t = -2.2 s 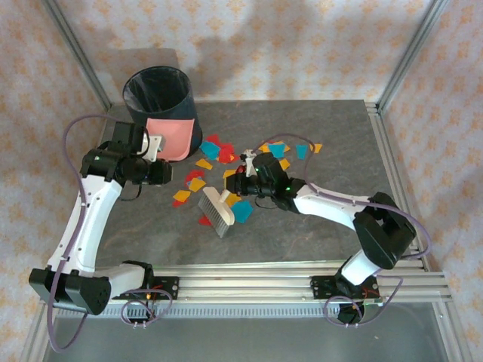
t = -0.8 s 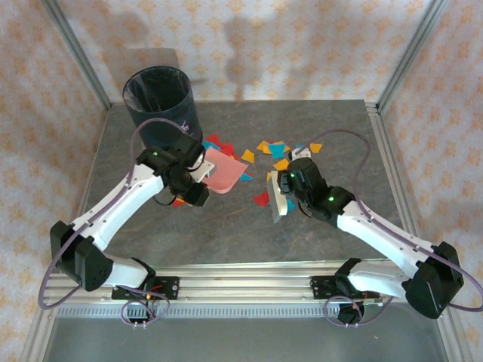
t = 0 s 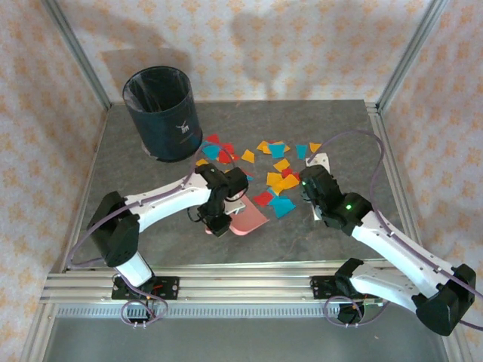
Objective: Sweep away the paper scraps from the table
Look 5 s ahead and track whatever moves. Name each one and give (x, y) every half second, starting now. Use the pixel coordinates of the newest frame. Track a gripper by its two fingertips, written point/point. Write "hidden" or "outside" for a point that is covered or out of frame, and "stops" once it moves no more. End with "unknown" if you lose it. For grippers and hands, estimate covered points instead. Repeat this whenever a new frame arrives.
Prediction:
pink dustpan: (241, 215) (244, 221) (248, 222) (253, 220) (254, 218) (252, 216) (250, 214) stops
cream hand brush: (314, 199) (306, 203) (295, 208) (285, 212) (281, 210) (287, 201) (292, 192) (285, 186) (277, 192) (273, 196) (277, 197)
red paper scrap: (263, 198) (263, 198) (263, 198) (262, 200) (259, 202) (258, 201) (257, 199) (257, 199) (255, 200) (249, 206) hidden
large blue paper scrap: (282, 206) (282, 206) (280, 206) (272, 207) (263, 209) (260, 207) (257, 206) (257, 206) (255, 205) (249, 208) (250, 210)
orange paper scrap: (275, 179) (275, 179) (274, 179) (272, 180) (269, 183) (269, 183) (269, 183) (269, 184) (262, 190) (256, 197) (257, 198)
large orange paper scrap: (288, 183) (287, 183) (285, 184) hidden hidden hidden (271, 192) (271, 192) (266, 198) (260, 203) (263, 203)
robot's left gripper: (214, 229)/(218, 233) (216, 237)/(219, 241) (223, 234)/(226, 238) (226, 233)/(230, 237) (227, 230)/(231, 234) (224, 228)/(227, 232) stops
robot's right gripper: (312, 178)/(317, 177) (302, 184)/(307, 183) (288, 186)/(293, 184) (276, 190)/(281, 188) (274, 193)/(279, 191) (287, 186)/(292, 184) (287, 170)/(293, 169) (277, 163)/(282, 161) (269, 171)/(273, 168) (265, 175)/(270, 173) (280, 171)/(286, 169)

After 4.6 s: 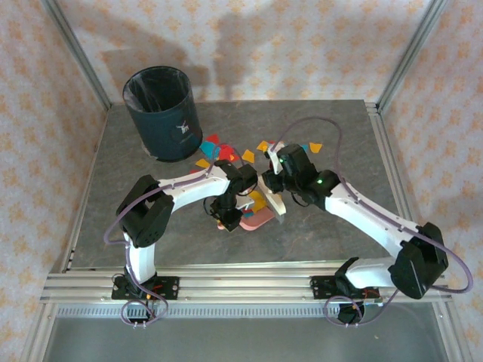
pink dustpan: (250, 211) (252, 212) (254, 214) (257, 215) (258, 214) (258, 212) (257, 208) (259, 187) (257, 151) (232, 121) (208, 92)
cream hand brush: (273, 197) (277, 197) (282, 197) (286, 198) (279, 202) (280, 204) (293, 191) (304, 192) (300, 193) (299, 194) (298, 196)
large blue paper scrap: (248, 209) (250, 210) (252, 211) (254, 212) (256, 213) (255, 212) (254, 209) (254, 191) (251, 157) (230, 127) (208, 98)
orange paper scrap: (255, 198) (257, 198) (259, 199) (261, 200) (260, 202) (257, 206) (254, 204) (254, 183) (250, 145) (225, 116) (201, 87)
large orange paper scrap: (259, 204) (264, 203) (269, 203) (274, 202) (268, 206) (265, 210) (263, 207) (263, 185) (260, 147) (236, 117) (212, 87)
small red paper scrap: hidden hidden hidden (280, 171) (272, 174) stops
robot's left gripper: (225, 226)/(229, 229) (226, 226)/(229, 230) (229, 230)/(232, 234) (231, 228)/(235, 232) (233, 227)/(236, 231) (233, 225)/(236, 228) (231, 223)/(235, 226) (233, 207)/(237, 211) (234, 177)/(239, 179) (216, 138)/(221, 139) (199, 121)/(205, 122)
robot's right gripper: (267, 175)/(271, 172) (284, 170)/(290, 169) (292, 176)/(298, 175) (283, 177)/(288, 176) (275, 181)/(280, 179) (276, 185)/(281, 183) (292, 173)/(298, 172) (304, 174)/(310, 173) (301, 174)/(306, 174) (298, 176)/(303, 175) (297, 176)/(303, 176)

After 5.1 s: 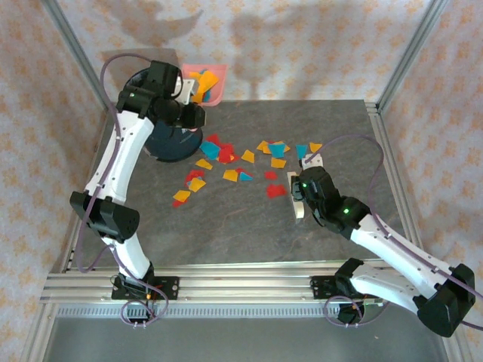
pink dustpan: (203, 86) (192, 80) (181, 73) (173, 70) (171, 66) (169, 63) (168, 62) (170, 64) (172, 66) (173, 100) (169, 140)
cream hand brush: (297, 196) (297, 197) (297, 197) (296, 199) (295, 201) (294, 201) (293, 201) (293, 201) (295, 198) (295, 179) (285, 155)
large blue paper scrap: (204, 92) (191, 85) (179, 78) (171, 74) (167, 72) hidden hidden hidden hidden hidden hidden
orange paper scrap: (196, 81) (185, 80) (174, 79) (167, 78) (165, 78) hidden hidden hidden hidden hidden hidden
large orange paper scrap: (208, 81) (192, 79) (177, 77) (168, 77) (166, 76) hidden hidden hidden hidden hidden hidden
robot's left gripper: (196, 120)/(202, 120) (184, 109)/(188, 107) (186, 103)/(189, 99) (184, 101)/(186, 97) (185, 94)/(186, 89) (184, 85)/(182, 80) (181, 80)/(178, 75) (183, 81)/(180, 76) (187, 93)/(187, 88) (180, 134)/(184, 132) (169, 175)/(175, 174)
robot's right gripper: (297, 176)/(303, 176) (296, 178)/(302, 177) (296, 178)/(302, 177) (294, 179)/(300, 179) (293, 180)/(299, 180) (293, 181)/(298, 180) (292, 181)/(298, 180) (292, 181)/(298, 180) (298, 177)/(303, 177) (308, 159)/(313, 160) (303, 138)/(306, 140)

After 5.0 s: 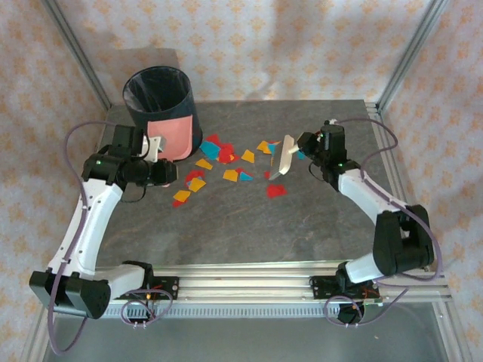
pink dustpan: (169, 140) (173, 149) (186, 153) (205, 159) (232, 179) (247, 209) (253, 229) (256, 231) (261, 226) (263, 222) (259, 217)
cream hand brush: (285, 155) (283, 154) (287, 170) (295, 183) (306, 182) (317, 196) (317, 198) (307, 200) (297, 205) (289, 210) (297, 206)
large red paper scrap: (276, 191) (276, 191) (281, 198) (284, 212) (284, 212) (284, 212) (284, 212) (284, 212) (282, 213) (272, 217) (265, 215)
small red paper scrap: (271, 175) (272, 176) (272, 187) (279, 200) (279, 200) (279, 200) (279, 200) (279, 200) (278, 201) (270, 206) (262, 203)
orange paper scrap: (278, 163) hidden (277, 174) hidden (290, 192) (291, 192) (291, 192) (290, 192) (284, 194) (276, 200) (272, 198)
blue paper scrap: (276, 150) (273, 151) (275, 162) (284, 176) stops
orange paper scrap: (264, 147) (262, 147) (263, 159) (272, 174) stops
orange paper scrap: (281, 147) (277, 147) (280, 158) (289, 172) stops
robot's left gripper: (169, 175)/(175, 174) (170, 183)/(175, 183) (179, 186)/(184, 186) (191, 191)/(197, 192) (209, 205)/(214, 207) (220, 227)/(223, 231) (224, 244)/(227, 248) (228, 242)/(231, 246) (234, 237)/(238, 241) (237, 234)/(240, 238) (233, 231)/(236, 235)
robot's right gripper: (303, 138)/(306, 140) (299, 136)/(302, 139) (305, 151)/(308, 153) (312, 163)/(316, 165) (319, 162)/(324, 163) (322, 176)/(327, 176) (318, 179)/(324, 178) (303, 181)/(308, 180) (292, 185)/(297, 183) (285, 189)/(289, 187) (294, 187)/(299, 185)

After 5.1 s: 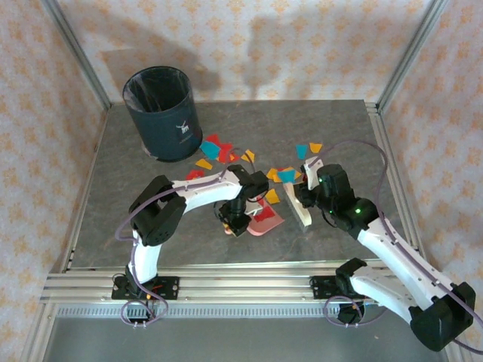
pink dustpan: (257, 216) (255, 212) (257, 210) (258, 209) (259, 207) (258, 206) (256, 205) stops
cream hand brush: (300, 205) (312, 186) (307, 182) (296, 183) (290, 195) (291, 197) (294, 194) (293, 184) (286, 182) (279, 189) (279, 195)
large red paper scrap: (263, 214) (261, 210) (263, 208) (264, 207) (263, 207) (260, 207) (258, 206) (255, 205) (254, 204) (253, 205) (251, 207)
orange paper scrap: (272, 197) (272, 197) (272, 196) (273, 196) (273, 198) (271, 200) (268, 202) (265, 201) (264, 201) (262, 203) (257, 209)
blue paper scrap: (286, 177) (286, 177) (283, 178) (278, 180) (270, 185) (268, 188) (267, 190) (265, 188) (264, 188) (263, 191) (261, 198)
orange paper scrap: (273, 175) (273, 175) (271, 175) (269, 176) (262, 183) (259, 185) (257, 184) (255, 183) (254, 183) (255, 184) (255, 188)
orange paper scrap: (292, 173) (292, 173) (289, 173) (283, 175) (276, 180) (271, 180) (268, 178) (267, 177) (266, 178) (264, 182) (261, 189)
robot's left gripper: (232, 230)/(235, 234) (230, 226)/(233, 230) (231, 224)/(235, 228) (232, 224)/(236, 228) (234, 222)/(238, 225) (235, 221)/(239, 225) (231, 221)/(235, 224) stops
robot's right gripper: (297, 185)/(302, 183) (311, 168)/(317, 167) (306, 163)/(312, 162) (289, 164)/(294, 162) (281, 178)/(285, 175) (283, 183)/(287, 180) (291, 174)/(296, 171) (293, 161)/(298, 160) (278, 162)/(283, 160) (273, 170)/(277, 168) (273, 178)/(277, 175)

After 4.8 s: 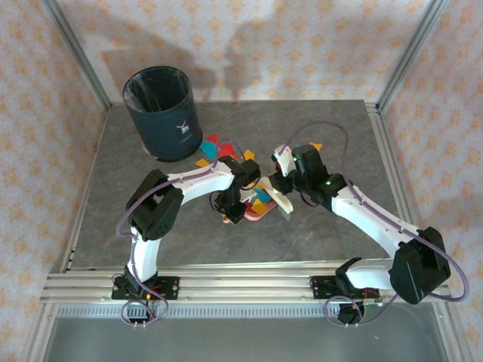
pink dustpan: (254, 202) (254, 203) (257, 208) (258, 209) (259, 208) (247, 182) (232, 148) (217, 115) (194, 94) (178, 78) (173, 72)
cream hand brush: (278, 196) (282, 194) (283, 192) (278, 195) (285, 190) (289, 189) (292, 190) (295, 191) stops
large red paper scrap: (251, 207) (250, 208) (252, 212) (252, 213) (252, 212) (239, 188) (224, 157) (208, 127) (186, 105) (168, 90) hidden
orange paper scrap: (259, 207) (256, 211) (260, 216) (260, 217) (260, 217) (248, 191) (233, 159) (218, 127) (197, 103) (177, 88) (170, 83)
blue paper scrap: (262, 195) (261, 203) (265, 209) (265, 210) (265, 209) (252, 182) (236, 149) (221, 115) (199, 92) (178, 78) (169, 75)
orange paper scrap: (257, 186) (254, 191) hidden hidden hidden hidden hidden (205, 100) (188, 84) (170, 72) (163, 72)
orange paper scrap: (262, 187) (261, 193) (265, 199) (266, 200) (266, 200) (252, 172) (235, 137) (218, 103) (196, 79) (178, 66) (170, 64)
robot's left gripper: (229, 219)/(233, 222) (230, 220)/(234, 223) (234, 224)/(237, 228) (234, 225)/(238, 228) (234, 225)/(238, 228) (231, 211)/(235, 215) (222, 179)/(226, 183) (199, 147)/(205, 149) (185, 126)/(191, 127) (177, 113)/(182, 111) (180, 103)/(183, 100)
robot's right gripper: (272, 177)/(276, 174) (279, 172)/(284, 169) (282, 169)/(287, 167) (272, 175)/(276, 173) (280, 171)/(284, 169) (295, 165)/(300, 163) (295, 170)/(300, 169) (295, 172)/(300, 171) stops

